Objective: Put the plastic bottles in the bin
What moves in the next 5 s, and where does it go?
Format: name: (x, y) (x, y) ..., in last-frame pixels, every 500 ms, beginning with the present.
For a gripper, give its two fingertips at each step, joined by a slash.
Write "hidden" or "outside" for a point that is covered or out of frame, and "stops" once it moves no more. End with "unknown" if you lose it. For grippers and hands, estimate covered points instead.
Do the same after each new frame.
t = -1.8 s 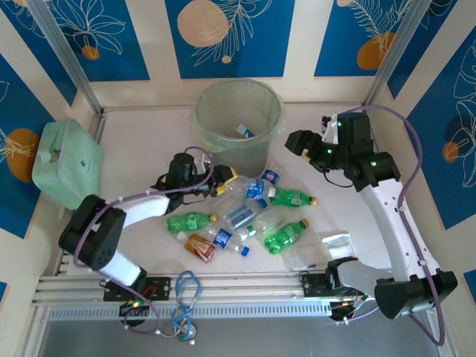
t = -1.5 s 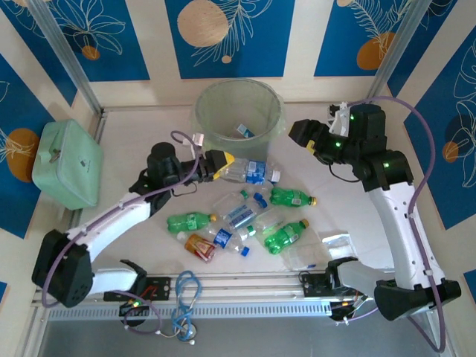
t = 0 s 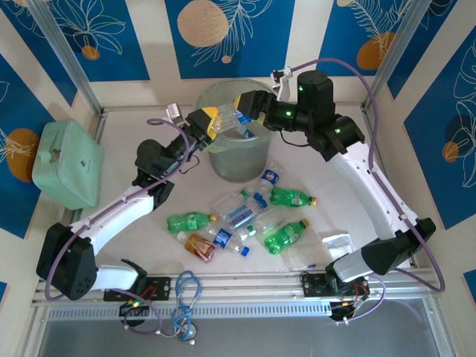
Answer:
clear bottle with blue label and white cap: (234, 117) (234, 112) (241, 102) (242, 113) (229, 130) (224, 137) stops
robot's left gripper: (218, 115)/(214, 107) (220, 121)/(218, 107) (179, 134)/(196, 121) (176, 156)/(196, 144) (170, 168)/(190, 156) (155, 201)/(173, 183) (159, 226)/(175, 206) (165, 234)/(179, 212) (171, 230)/(184, 208) (174, 224)/(186, 205) (174, 216)/(183, 201)
robot's right gripper: (239, 100)/(252, 109) (240, 96)/(251, 104) (249, 86)/(262, 95) (247, 99)/(261, 108) (244, 93)/(262, 104) (242, 99)/(262, 109) (250, 132)/(271, 140) (255, 139)/(276, 148) (255, 141)/(276, 149) (258, 140)/(279, 149) (260, 141)/(280, 150)

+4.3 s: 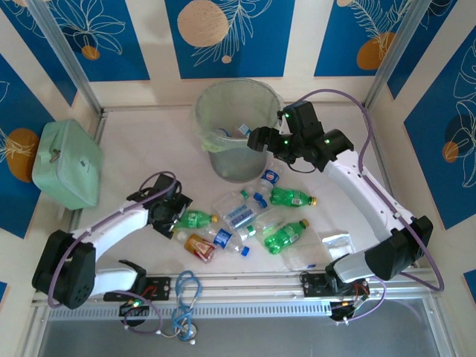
green bottle with yellow cap: (192, 219) (192, 216) (195, 198) (199, 169) (206, 146) (221, 123) (229, 112) (234, 105) (239, 100) (241, 124) (242, 148)
robot's left gripper: (173, 227)/(185, 205) (175, 222)/(186, 205) (176, 211)/(184, 198) (180, 179)/(185, 167) (194, 114)/(192, 105) (215, 97)/(210, 91) (222, 95)/(216, 90) (224, 100)/(218, 90) (195, 103)/(205, 93) (186, 131)/(201, 120) (177, 161)/(194, 151)
robot's right gripper: (256, 140)/(277, 149) (259, 141)/(279, 150) (262, 140)/(282, 149) (255, 141)/(273, 151) (233, 133)/(250, 143) (224, 109)/(235, 124) (219, 108)/(227, 119) (222, 111)/(229, 119) (235, 94)/(247, 102) (231, 102)/(246, 107) (228, 99)/(249, 106)

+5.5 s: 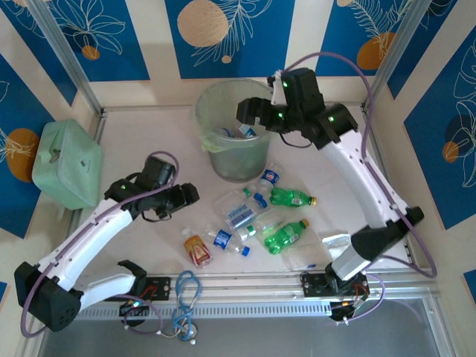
bottle with orange and red label: (196, 248) (196, 248) (196, 248) (197, 239) (198, 228) (206, 199) (222, 175) (230, 163) (232, 159) (234, 153) (251, 108)
robot's left gripper: (173, 206)/(192, 197) (170, 227)/(186, 219) (174, 235)/(188, 227) (182, 233)/(193, 226) (184, 231)/(191, 226) (188, 181)/(193, 177) (209, 147)/(211, 142) (217, 135)/(217, 130) (220, 130)/(219, 126) (220, 137)/(219, 121) (197, 143)/(210, 133)
robot's right gripper: (244, 110)/(266, 117) (268, 150)/(289, 159) (271, 154)/(291, 164) (271, 155)/(290, 165) (271, 155)/(290, 165) (265, 151)/(283, 161) (243, 149)/(261, 157) (228, 152)/(247, 157) (223, 157)/(239, 160) (227, 156)/(239, 158) (246, 106)/(258, 112)

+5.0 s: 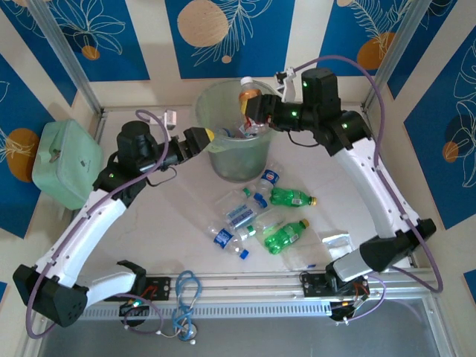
bottle with orange and red label: (251, 108) (249, 96) (243, 116) (236, 138) stops
green bottle with yellow cap: (292, 198) (292, 198) (292, 198) (292, 198) (292, 198) (292, 198) (292, 198) (291, 197) (292, 193) (293, 188) (282, 160)
robot's left gripper: (197, 143)/(210, 133) (196, 162)/(210, 154) (196, 168)/(211, 160) (193, 198)/(209, 190) (188, 219)/(204, 206) (193, 195)/(209, 187) (197, 190)/(213, 183) (198, 190)/(214, 183) (199, 187)/(215, 180) (204, 175)/(221, 169) (242, 169)/(258, 169)
robot's right gripper: (246, 107)/(258, 113) (242, 93)/(256, 102) (242, 88)/(260, 100) (270, 127)/(288, 138) (277, 157)/(295, 171) (306, 179)/(316, 199) (305, 180)/(311, 202) (298, 184)/(303, 205) (296, 189)/(300, 204) (300, 180)/(306, 194) (289, 146)/(299, 158)

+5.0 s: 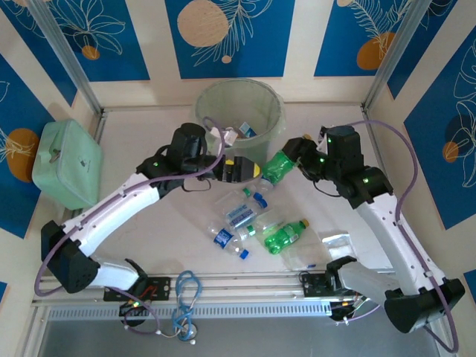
green bottle with yellow cap: (283, 161) (269, 147) (271, 137) (275, 130) (274, 129) (271, 129) (270, 129) (257, 107) (235, 98) (238, 108) (250, 127)
robot's left gripper: (241, 169)/(257, 169) (256, 165)/(269, 168) (266, 151)/(271, 145) (265, 138)/(264, 129) (267, 138)/(264, 129) (269, 141)/(266, 132) (269, 140)/(267, 132) (252, 120)/(253, 113) (225, 112)/(237, 106) (226, 112)/(243, 105) (222, 109)/(242, 102)
robot's right gripper: (290, 146)/(299, 158) (270, 135)/(280, 145) (278, 123)/(284, 132) (282, 113)/(285, 123) (282, 111)/(285, 121) (281, 109)/(283, 120) (281, 109)/(283, 119) (316, 105)/(329, 129) (320, 147)/(338, 170) (317, 148)/(335, 170) (310, 152)/(328, 173)

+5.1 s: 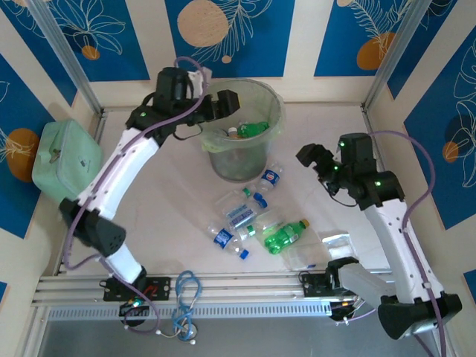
green bottle with yellow cap: (286, 237) (286, 237) (286, 237) (286, 237) (285, 236) (283, 235) (284, 215) (281, 174) (276, 159) (274, 151) (274, 151)
robot's left gripper: (217, 109)/(238, 102) (194, 143)/(212, 138) (202, 153)/(217, 147) (205, 153)/(219, 147) (205, 153)/(220, 147) (205, 153)/(220, 147) (211, 150)/(228, 146) (246, 164)/(263, 170) (256, 163)/(270, 168) (262, 166)/(270, 168) (256, 153)/(265, 156)
robot's right gripper: (306, 155)/(324, 175) (297, 193)/(313, 210) (308, 215)/(319, 228) (305, 215)/(314, 227) (305, 216)/(312, 226) (306, 218)/(310, 224) (308, 185)/(312, 191) (305, 141)/(308, 147) (299, 128)/(302, 134) (297, 124)/(299, 130) (307, 120)/(315, 141)

